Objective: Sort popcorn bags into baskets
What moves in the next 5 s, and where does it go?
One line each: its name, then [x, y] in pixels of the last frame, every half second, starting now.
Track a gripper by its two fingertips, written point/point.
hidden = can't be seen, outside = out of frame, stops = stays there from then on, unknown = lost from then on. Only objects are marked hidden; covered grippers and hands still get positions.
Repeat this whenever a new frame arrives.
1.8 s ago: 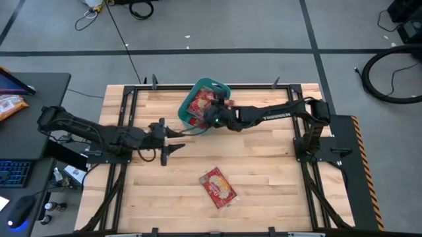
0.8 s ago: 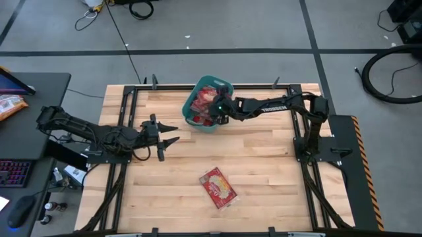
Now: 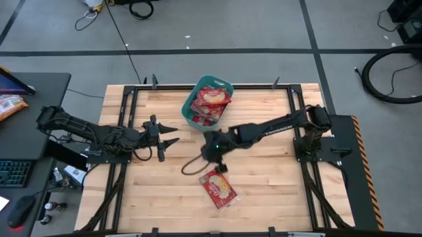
red popcorn bag: [218, 188] [218, 188] [230, 167] [241, 145] [243, 140] [242, 139] [238, 131] [233, 121] [228, 112] [221, 106] [215, 100]
robot's right gripper: [203, 158]/[202, 156] [212, 192]/[211, 190] [227, 174]/[226, 173] [239, 149]/[239, 148] [237, 154]/[239, 146] [241, 153]/[245, 143] [244, 148]/[244, 148] [242, 141]/[242, 140] [231, 120]/[231, 119] [216, 104]/[216, 103] [221, 91]/[220, 89]

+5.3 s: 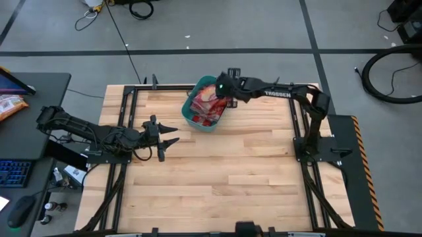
robot's left gripper: [178, 129]/[180, 138] [178, 130]/[180, 139] [166, 122]/[169, 130] [158, 121]/[160, 128] stops
robot's right gripper: [227, 88]/[227, 85] [235, 114]/[236, 111] [246, 130]/[247, 127] [249, 134]/[249, 132] [256, 131]/[256, 131] [257, 132]/[257, 132] [260, 125]/[260, 125] stops

